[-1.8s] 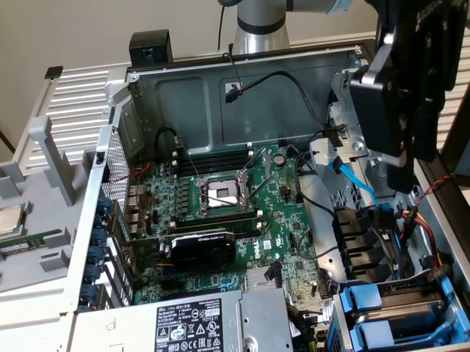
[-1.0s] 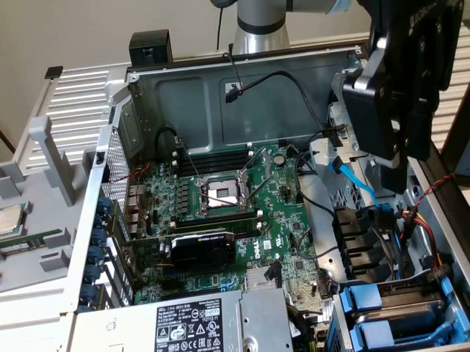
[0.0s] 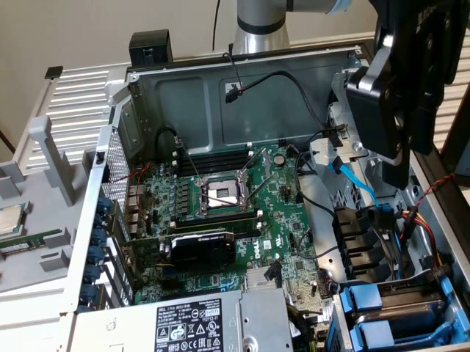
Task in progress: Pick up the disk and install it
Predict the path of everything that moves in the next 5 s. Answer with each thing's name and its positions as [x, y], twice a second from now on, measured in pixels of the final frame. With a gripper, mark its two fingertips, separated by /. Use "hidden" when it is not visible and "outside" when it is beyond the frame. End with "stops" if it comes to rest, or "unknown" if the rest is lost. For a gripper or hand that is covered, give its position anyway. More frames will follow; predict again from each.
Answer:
black robot gripper: [396, 183]/[422, 150] [396, 183]/[422, 150] [396, 183]/[421, 150] [396, 182]/[420, 148] [397, 181]/[419, 146] [397, 180]/[418, 144] [398, 183]/[417, 146] [399, 189]/[417, 151] [400, 193]/[418, 155] [403, 197]/[419, 160] [404, 200]/[420, 163]

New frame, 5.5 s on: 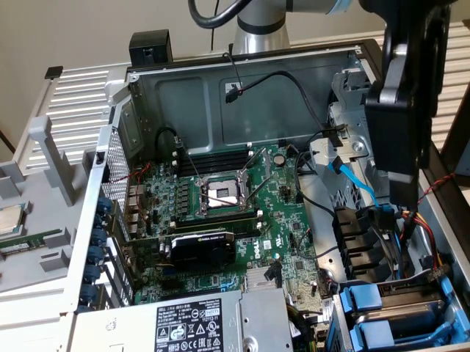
black robot gripper: [403, 203]/[419, 165] [406, 215]/[422, 175] [408, 222]/[424, 181] [404, 224]/[418, 183] [399, 224]/[413, 183] [391, 224]/[401, 183] [385, 219]/[393, 178] [383, 205]/[390, 167] [387, 198]/[392, 160] [394, 194]/[397, 156] [401, 191]/[402, 153]

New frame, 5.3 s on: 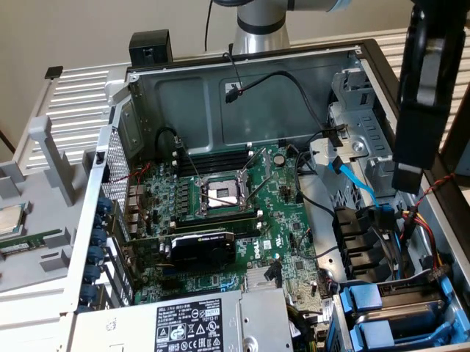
black robot gripper: [405, 189]/[405, 150] [409, 188]/[407, 148] [412, 188]/[409, 145] [420, 206]/[415, 161] [429, 224]/[421, 177] [431, 223]/[420, 175] [433, 222]/[418, 173] [436, 221]/[417, 171] [439, 230]/[419, 178] [443, 241]/[422, 188] [447, 253]/[425, 197]

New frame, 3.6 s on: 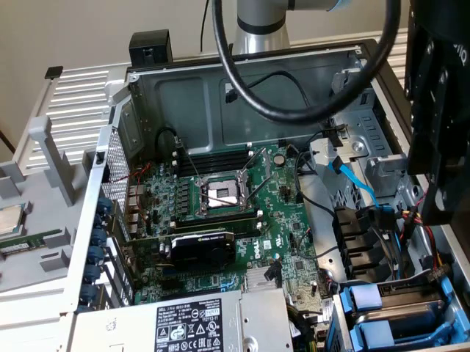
black robot gripper: [436, 221]/[417, 171] [440, 232]/[420, 180] [444, 244]/[422, 190] [447, 255]/[425, 199] [451, 267]/[428, 208] [454, 278]/[431, 217] [457, 288]/[434, 226] [457, 296]/[434, 232] [457, 301]/[434, 237] [455, 302]/[432, 239] [454, 304]/[430, 241]

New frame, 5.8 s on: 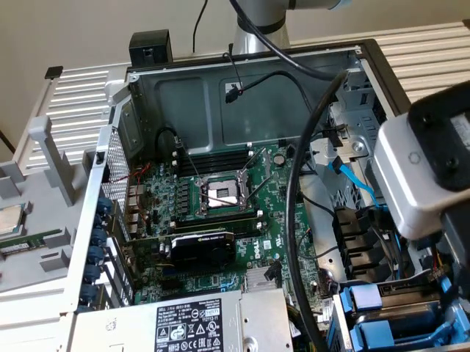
black robot gripper: [451, 307]/[427, 243] [450, 311]/[426, 247] [448, 314]/[425, 250] [446, 315]/[423, 250] [444, 318]/[421, 252] [441, 320]/[419, 254] [436, 322]/[416, 255] stops

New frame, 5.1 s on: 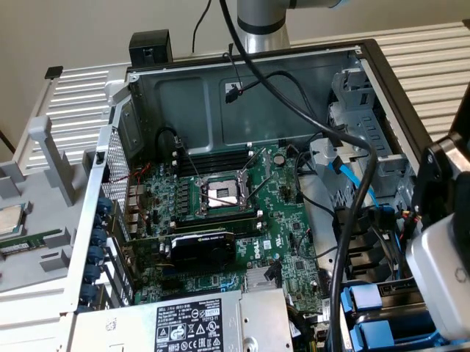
black robot gripper: [436, 323]/[415, 256] [437, 323]/[415, 256] [438, 323]/[416, 256] [438, 323]/[416, 256] [438, 323]/[416, 256] [439, 324]/[417, 256] [440, 324]/[417, 256] [441, 324]/[418, 257] [442, 325]/[418, 257] [444, 325]/[420, 258] [446, 326]/[421, 258]

